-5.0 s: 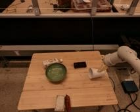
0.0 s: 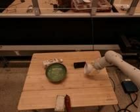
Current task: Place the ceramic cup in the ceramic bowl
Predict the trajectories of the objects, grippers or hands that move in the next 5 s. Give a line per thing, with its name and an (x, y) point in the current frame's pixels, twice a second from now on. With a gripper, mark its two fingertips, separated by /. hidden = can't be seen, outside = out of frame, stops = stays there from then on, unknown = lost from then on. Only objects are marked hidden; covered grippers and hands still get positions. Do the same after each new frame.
white ceramic cup: (92, 69) (89, 68) (86, 68) (84, 68) (81, 67) (79, 67) (76, 66) (74, 66) (71, 66) (68, 65) (66, 65)
robot's right gripper: (88, 69)/(88, 68) (86, 68)/(86, 66) (83, 66)/(83, 65) (76, 65)/(76, 64) (72, 66)/(72, 64) (67, 66)/(66, 65) (63, 66)/(63, 65) (63, 66)/(63, 64) (64, 67)/(62, 63) stops

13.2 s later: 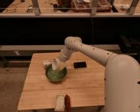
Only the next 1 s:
white ceramic cup: (59, 64) (58, 65) (56, 66)
robot's right gripper: (58, 68)/(56, 61) (54, 67)/(53, 64) (54, 68)/(53, 65)

